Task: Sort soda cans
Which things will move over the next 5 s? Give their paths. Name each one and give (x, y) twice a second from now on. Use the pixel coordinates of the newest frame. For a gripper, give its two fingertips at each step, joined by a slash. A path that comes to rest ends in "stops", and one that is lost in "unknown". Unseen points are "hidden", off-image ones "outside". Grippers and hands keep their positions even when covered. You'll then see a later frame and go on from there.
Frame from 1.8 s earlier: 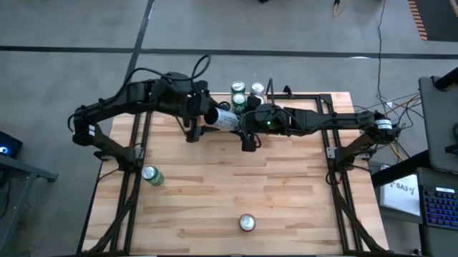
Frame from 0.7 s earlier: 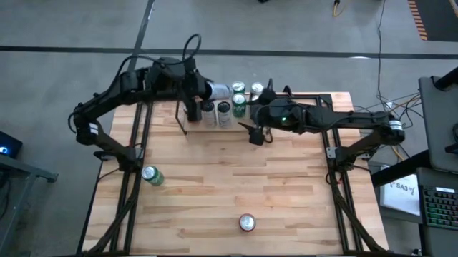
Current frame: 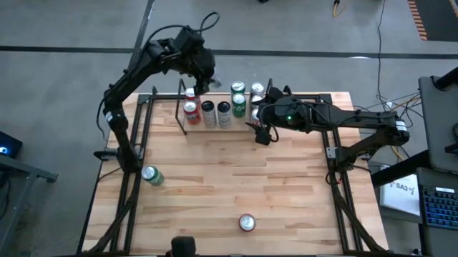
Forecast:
silver can with black top: (213, 79) (214, 82) (216, 84) (218, 87) (220, 89) (221, 89) (221, 88) (222, 88) (222, 90) (222, 93) (222, 95)
robot's left gripper: (211, 69)/(213, 81) (214, 72)/(215, 83) (218, 77)/(219, 87) (218, 81)/(222, 90) (218, 79)/(224, 86) (216, 78)/(223, 84) (215, 77)/(224, 83) (217, 78)/(226, 83) (217, 81)/(226, 85) (217, 85)/(227, 90) (218, 88)/(227, 93)
robot's right gripper: (246, 122)/(251, 105) (246, 123)/(251, 105) (246, 123)/(251, 106) (246, 123)/(251, 106) (248, 125)/(252, 108) (250, 128)/(253, 111) (253, 132)/(256, 115) (256, 143)/(258, 126) (259, 153)/(260, 135) stops

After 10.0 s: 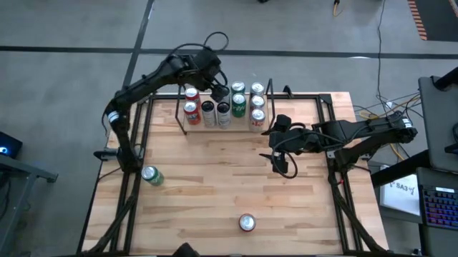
robot's left gripper: (210, 83)/(220, 92) (221, 118)/(224, 128) (213, 167)/(212, 172) (201, 147)/(201, 152) (189, 122)/(190, 126) (184, 120)/(186, 124) (189, 133)/(189, 138) (206, 164)/(205, 169) (218, 205)/(216, 210) (214, 222)/(212, 226) (194, 207)/(191, 211)
robot's right gripper: (260, 154)/(262, 136) (250, 154)/(252, 136) (243, 161)/(245, 143) (226, 123)/(229, 116) (221, 89)/(221, 89) (218, 86)/(219, 86) (220, 101)/(221, 101) (246, 179)/(246, 179) (251, 225)/(251, 224) (252, 226)/(252, 226) (249, 230)/(251, 213)

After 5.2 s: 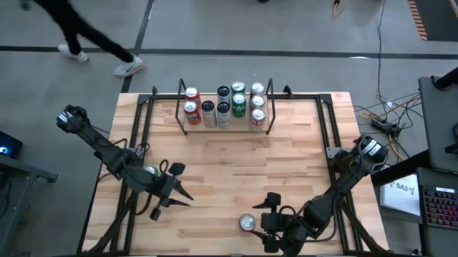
red soda can: (247, 222) (247, 222) (247, 222) (247, 222) (247, 222) (247, 222) (243, 214) (240, 206) (230, 187) (225, 181) (223, 179)
robot's left gripper: (193, 201)/(191, 205) (194, 198)/(192, 203) (197, 200)/(195, 205) (206, 207)/(204, 211) (222, 217)/(221, 222) (229, 220)/(228, 224) (231, 220)/(229, 224) (220, 208)/(219, 213) (208, 186)/(207, 191) (214, 167)/(213, 182) (218, 168)/(216, 188)
robot's right gripper: (251, 230)/(252, 209) (251, 231)/(253, 209) (258, 233)/(261, 213) (256, 231)/(257, 211) (255, 231)/(256, 210) (253, 231)/(253, 210) (243, 226)/(243, 206) (238, 214)/(238, 200) (230, 198)/(226, 184) (227, 187)/(222, 173) (224, 185)/(219, 171)

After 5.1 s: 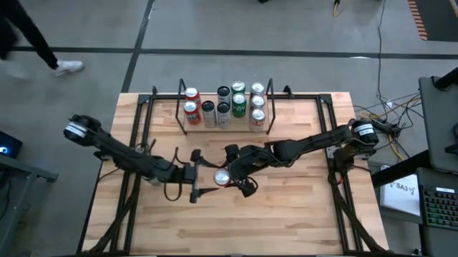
red soda can: (223, 178) (223, 177) (222, 176) (208, 156) (197, 139) (192, 130) (192, 129) (190, 126) stops
robot's left gripper: (220, 169)/(219, 189) (226, 166)/(227, 185) (225, 166)/(226, 181) (211, 149)/(218, 162) (189, 125)/(200, 133) (187, 120)/(199, 126) (185, 119)/(197, 123) (184, 116)/(196, 119) stops
robot's right gripper: (224, 184)/(219, 170) (224, 181)/(219, 168) (224, 183)/(219, 166) (229, 169)/(228, 152) (233, 165)/(234, 149) (232, 164)/(234, 148) (229, 163)/(231, 147) stops

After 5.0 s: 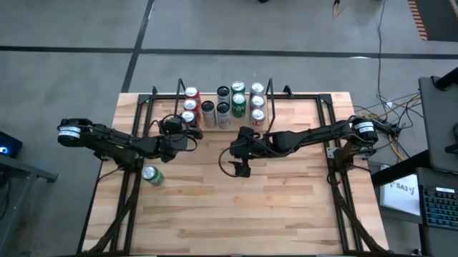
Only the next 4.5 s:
robot's left gripper: (183, 113)/(195, 116) (184, 114)/(197, 117) (184, 114)/(197, 116) (184, 114)/(197, 116) (184, 113)/(199, 116) (185, 109)/(201, 113) (188, 124)/(201, 136) (192, 150)/(196, 156) (202, 150)/(202, 151) (200, 140)/(200, 140)
robot's right gripper: (229, 161)/(231, 145) (229, 161)/(231, 145) (229, 161)/(231, 145) (229, 161)/(231, 145) (229, 161)/(231, 145) (229, 161)/(231, 145) (228, 162)/(231, 146) (239, 175)/(240, 161) (238, 167)/(238, 164) (244, 161)/(244, 161)

